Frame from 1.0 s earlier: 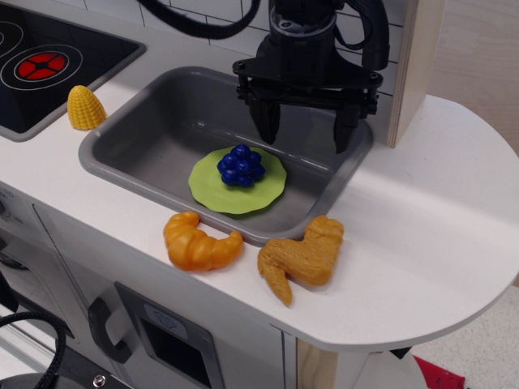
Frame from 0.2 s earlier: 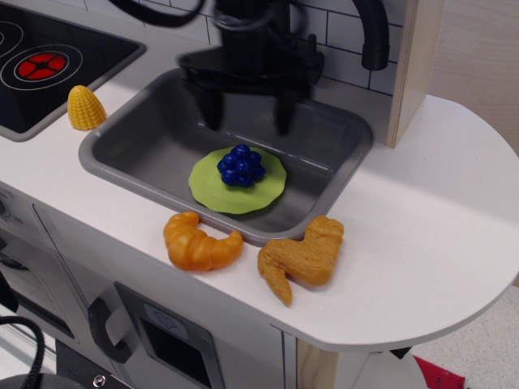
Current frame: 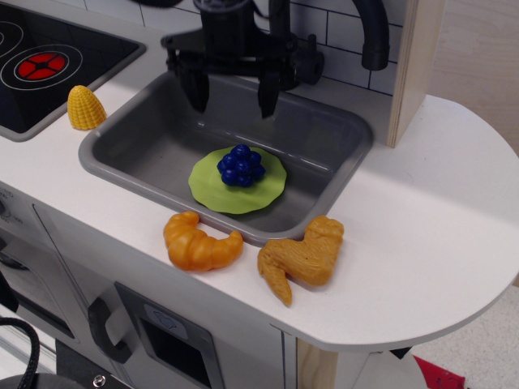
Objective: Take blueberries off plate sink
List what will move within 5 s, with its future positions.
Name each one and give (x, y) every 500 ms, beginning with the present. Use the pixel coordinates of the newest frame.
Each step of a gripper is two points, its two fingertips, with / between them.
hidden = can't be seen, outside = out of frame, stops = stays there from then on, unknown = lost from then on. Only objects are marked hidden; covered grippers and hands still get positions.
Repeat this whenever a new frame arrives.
blue toy blueberry cluster: (241, 166) (241, 166) (241, 166) (241, 166) (243, 166) (249, 163) (255, 160) (262, 166) (269, 204) (271, 213) (265, 222)
black robot gripper: (200, 111)/(267, 118) (175, 104)/(239, 107) (195, 138)/(255, 139) (206, 166)/(265, 167) (216, 172)/(271, 174) (223, 171)/(277, 173) (228, 169)/(284, 170) (233, 174)/(291, 176) (242, 211)/(301, 214) (243, 219)/(302, 220) (241, 205)/(306, 203)

